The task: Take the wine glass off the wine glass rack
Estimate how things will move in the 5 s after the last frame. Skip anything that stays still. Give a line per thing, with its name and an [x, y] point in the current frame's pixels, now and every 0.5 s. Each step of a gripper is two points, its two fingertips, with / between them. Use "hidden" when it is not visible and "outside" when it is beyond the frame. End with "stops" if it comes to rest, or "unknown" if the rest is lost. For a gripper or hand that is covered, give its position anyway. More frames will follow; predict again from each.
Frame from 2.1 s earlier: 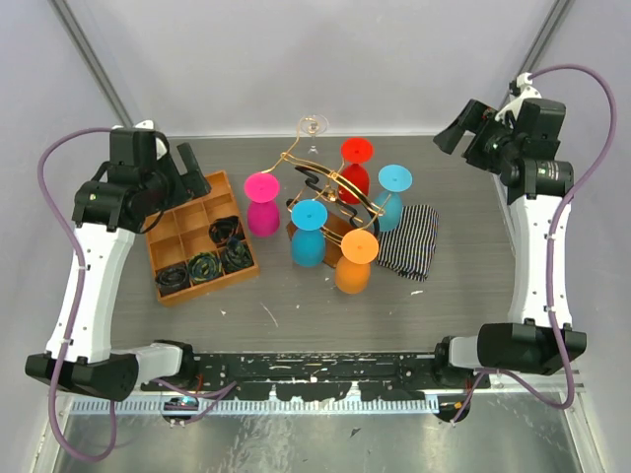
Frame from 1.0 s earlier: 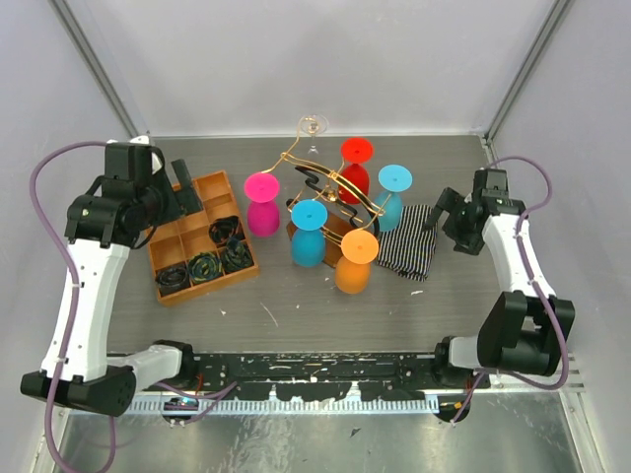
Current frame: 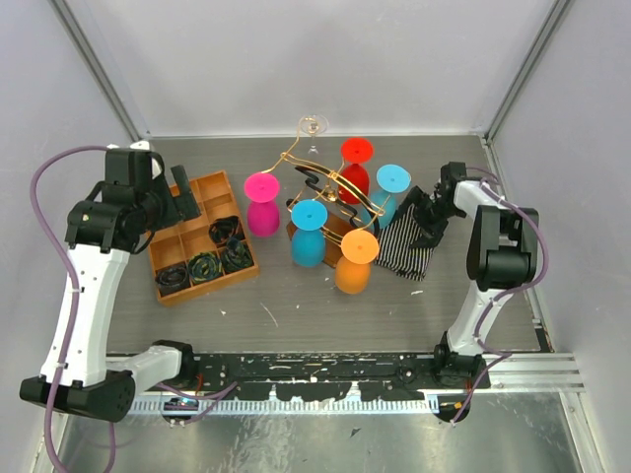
black and white striped cloth: [406, 242] [430, 219] [449, 199] [449, 199] [449, 199] [449, 199] [450, 199] [460, 196] [470, 194] stops
wooden compartment tray with dark rolls: [198, 238] [198, 238] [198, 238] [198, 238] [192, 239] [164, 245] [161, 245] stops
robot's left gripper: [158, 220]/[196, 207] [156, 215]/[194, 204] [173, 228]/[209, 218] [189, 247]/[222, 238] [186, 259]/[216, 247] [145, 269]/[172, 249] [153, 242]/[182, 223] [171, 231]/[199, 212] [187, 239]/[216, 223] [206, 260]/[234, 245] [220, 274]/[247, 260]
robot's right gripper: [389, 225]/[411, 246] [434, 181]/[457, 200] [449, 143]/[474, 162] [445, 121]/[475, 141] [435, 133]/[466, 151] [433, 137]/[464, 154] [427, 165]/[453, 185] [412, 184]/[434, 204] [430, 185]/[454, 203] [425, 150]/[453, 167] [376, 133]/[409, 144]

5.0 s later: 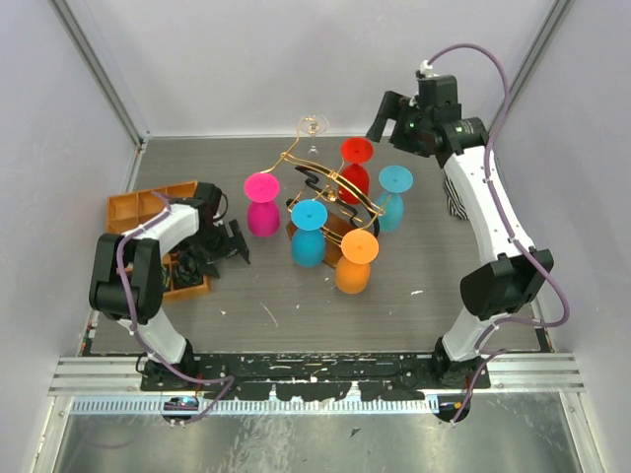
red wine glass: [355, 172] [355, 172] [357, 171] [366, 163] [362, 162] [356, 157] [363, 161] [399, 158] [441, 136] [457, 125] [467, 133]
light blue wine glass: [391, 199] [391, 199] [391, 199] [391, 199] [391, 199] [389, 198] [391, 199] [392, 202] [391, 201] [390, 203] [397, 235]
wooden compartment tray with dark rolls: [157, 246] [140, 247] stops
robot's left gripper: [219, 275]/[246, 262] [191, 266]/[219, 249] [188, 258]/[216, 240] [185, 255]/[214, 236] [185, 255]/[214, 237] [187, 255]/[215, 236] [187, 255]/[215, 237] [186, 255]/[215, 237] [186, 255]/[215, 237] [191, 256]/[220, 239] [198, 256]/[225, 238]
robot's right gripper: [371, 135]/[404, 145] [362, 144]/[383, 152] [360, 150]/[371, 155] [362, 145]/[363, 145] [361, 142]/[362, 143] [358, 136]/[358, 136] [354, 148]/[354, 148] [406, 137]/[406, 138] [421, 126]/[421, 126] [421, 132]/[422, 132] [441, 137]/[442, 136]

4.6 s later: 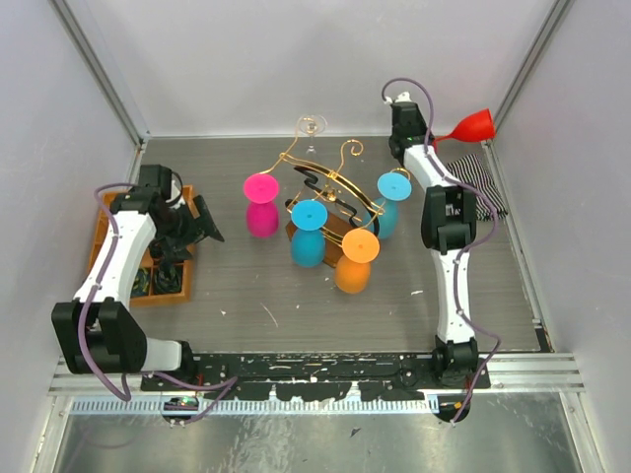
red wine glass: [466, 129] [467, 135] [462, 135] [441, 137] [430, 139] stops
light blue wine glass: [386, 206] [401, 246] [406, 264] [406, 265] [409, 263] stops
orange wine glass: [356, 261] [356, 261] [356, 261] [356, 260] [362, 254] [367, 248] stops
robot's left gripper: [193, 256]/[221, 239] [199, 255]/[226, 238] [203, 256]/[230, 239] [204, 257]/[230, 240] [204, 257]/[231, 239] [204, 257]/[231, 240] [204, 256]/[231, 239] [204, 254]/[231, 237] [203, 247]/[229, 229] stops
robot's right gripper: [431, 136]/[432, 136] [438, 142]/[438, 142] [429, 152]/[429, 151] [413, 162]/[416, 158] [396, 164]/[411, 150] [392, 168]/[408, 155] [402, 177]/[418, 163] [413, 187]/[429, 173] [414, 210]/[433, 197] [452, 208]/[476, 203] [444, 207]/[472, 214]

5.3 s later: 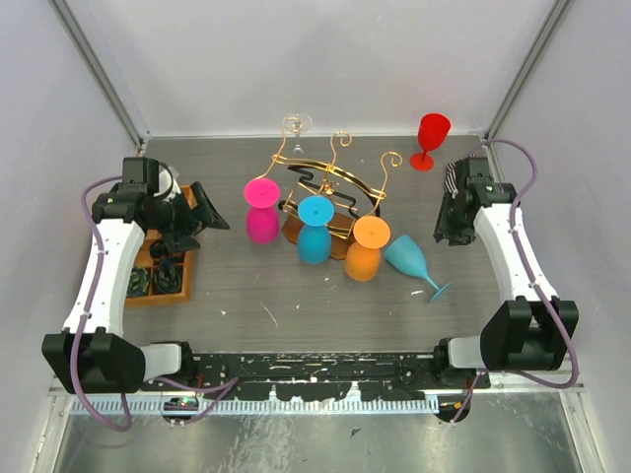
light blue wine glass: [412, 263] [412, 263] [412, 263] [411, 261] [414, 255] [411, 244] [409, 240] [408, 238] [407, 238] [407, 237] [418, 234]
robot's right gripper: [437, 240]/[448, 243] [402, 246]/[433, 247] [393, 252]/[423, 250] [392, 253]/[421, 249] [396, 247]/[426, 244] [392, 235]/[422, 231] [392, 231]/[421, 231] [392, 229]/[421, 232] [392, 229]/[420, 233] [392, 230]/[420, 233] [398, 228]/[426, 231]

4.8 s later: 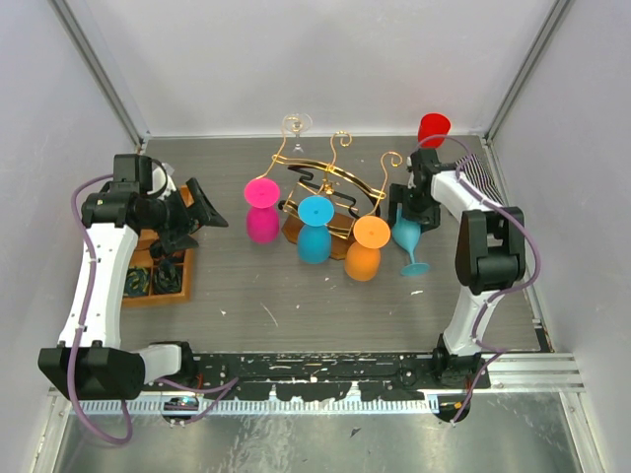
light blue wine glass: [407, 237] [440, 227] [445, 203] [443, 185] [440, 167] [438, 172] stops
robot's left gripper: [198, 243]/[225, 224] [198, 244]/[225, 225] [197, 244]/[224, 225] [196, 240]/[224, 221] [200, 229]/[227, 210] [201, 228]/[227, 209] [200, 230]/[227, 212] [191, 237]/[219, 218] stops
robot's right gripper: [393, 229]/[421, 232] [424, 215]/[454, 222] [434, 190]/[464, 198] [437, 159]/[466, 165] [428, 158]/[455, 161] [426, 161]/[452, 164] [423, 168]/[453, 170] [447, 153]/[481, 161] [402, 191]/[413, 198] [382, 222]/[391, 227] [383, 231]/[383, 231]

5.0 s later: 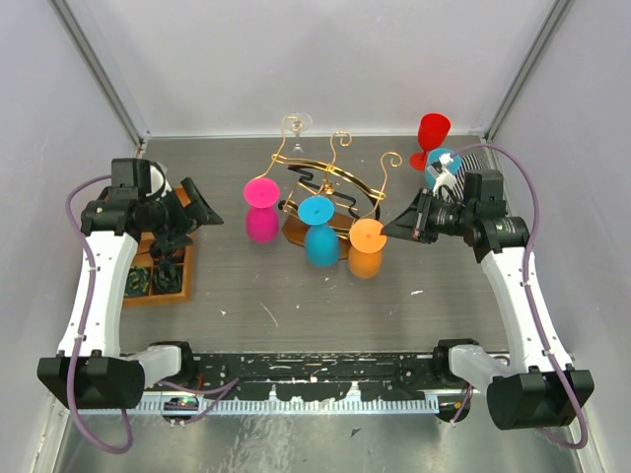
orange wine glass: [366, 248] [373, 240] [370, 240] [362, 242] [356, 238] [395, 225] [451, 247] [507, 277] [537, 287] [528, 276] [520, 271]
robot's right gripper: [383, 231]/[383, 231] [380, 220]/[380, 220] [378, 212]/[378, 212] [370, 218]/[370, 218] [364, 213]/[364, 213] [399, 200]/[399, 200] [454, 204]/[454, 204] [489, 250]/[489, 250] [502, 258]/[502, 258] [485, 257]/[485, 257] [475, 260]/[475, 260]

